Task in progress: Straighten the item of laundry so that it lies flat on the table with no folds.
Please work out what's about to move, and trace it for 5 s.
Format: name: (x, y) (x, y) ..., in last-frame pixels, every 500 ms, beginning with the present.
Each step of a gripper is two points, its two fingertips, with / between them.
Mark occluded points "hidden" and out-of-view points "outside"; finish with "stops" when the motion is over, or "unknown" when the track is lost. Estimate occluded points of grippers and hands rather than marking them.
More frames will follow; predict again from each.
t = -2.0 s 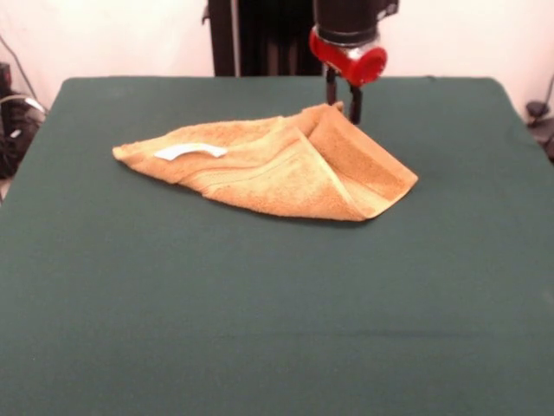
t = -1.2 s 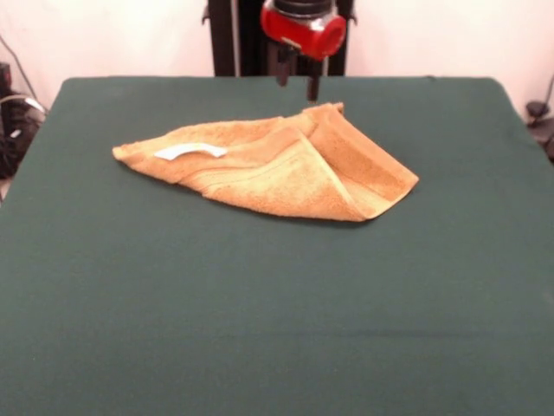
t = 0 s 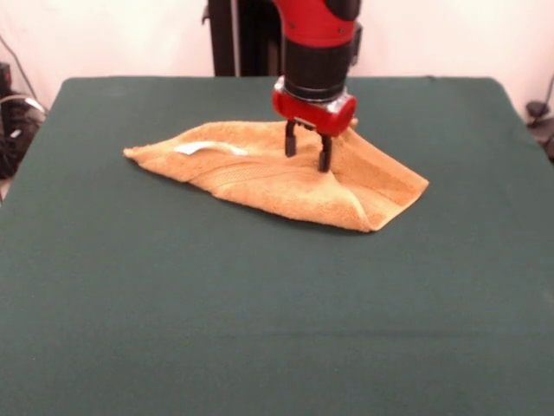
orange towel: (293, 172) (293, 172) (293, 172) (293, 172) (293, 172) (293, 172) (292, 172) (284, 169) (278, 167) (272, 166) (253, 164)
gripper: (320, 170)/(296, 159) (326, 162)/(301, 150) (338, 161)/(310, 150) (353, 181)/(324, 171) (364, 201)/(337, 191) (363, 207)/(335, 197) (353, 202)/(325, 192) (306, 191)/(279, 181) (271, 182)/(271, 182) (266, 182)/(266, 182) (214, 188)/(214, 188)

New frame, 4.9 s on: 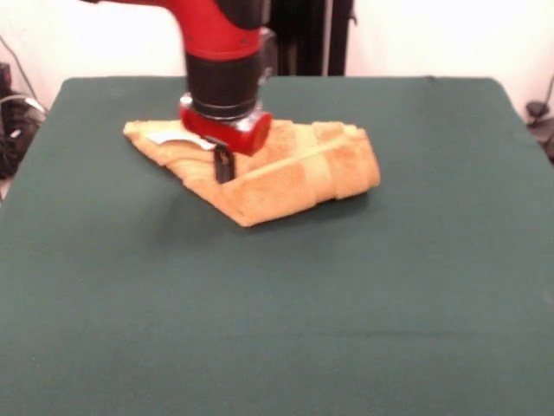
orange towel: (258, 165) (232, 164) (212, 174) (212, 177) (212, 179) (212, 183) (223, 192) (233, 194) (232, 195) stops
gripper: (224, 186)/(224, 186) (170, 212)/(170, 212) (184, 242)/(184, 242) (189, 253)/(189, 253) (189, 258)/(189, 258) (203, 265)/(171, 259) (211, 271)/(178, 264) (229, 247)/(194, 241) (253, 235)/(215, 231) (264, 248)/(221, 242) (258, 209)/(215, 203)

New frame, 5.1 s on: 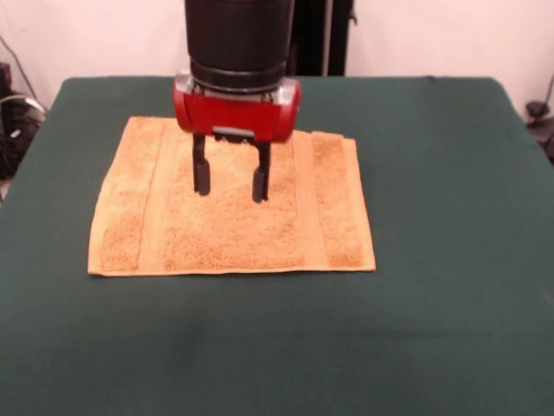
gripper: (253, 202)/(211, 196) (283, 145)/(248, 138) (311, 134)/(279, 126) (257, 178)/(226, 168) (222, 225)/(191, 212) (211, 264)/(185, 250) (200, 275)/(182, 255) (180, 259)/(180, 259) (179, 259)/(179, 259) (174, 265)/(174, 265) (170, 270)/(170, 270)

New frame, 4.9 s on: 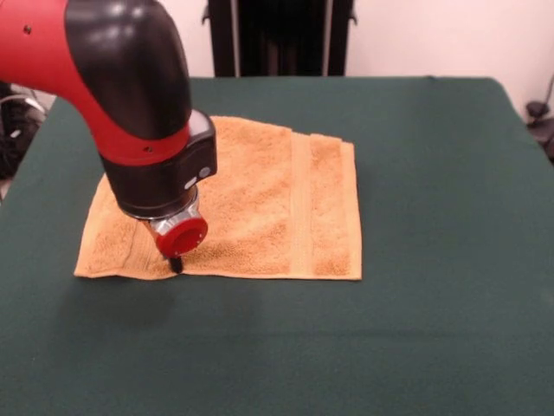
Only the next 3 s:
orange towel: (223, 203) (218, 210) (213, 214) (202, 221) (180, 236) (160, 251) (151, 259)
gripper: (170, 269)/(170, 269) (160, 278)/(160, 278) (148, 281)/(148, 281) (126, 268)/(126, 268) (82, 259)/(82, 259) (49, 268)/(49, 268) (30, 269)/(30, 269)

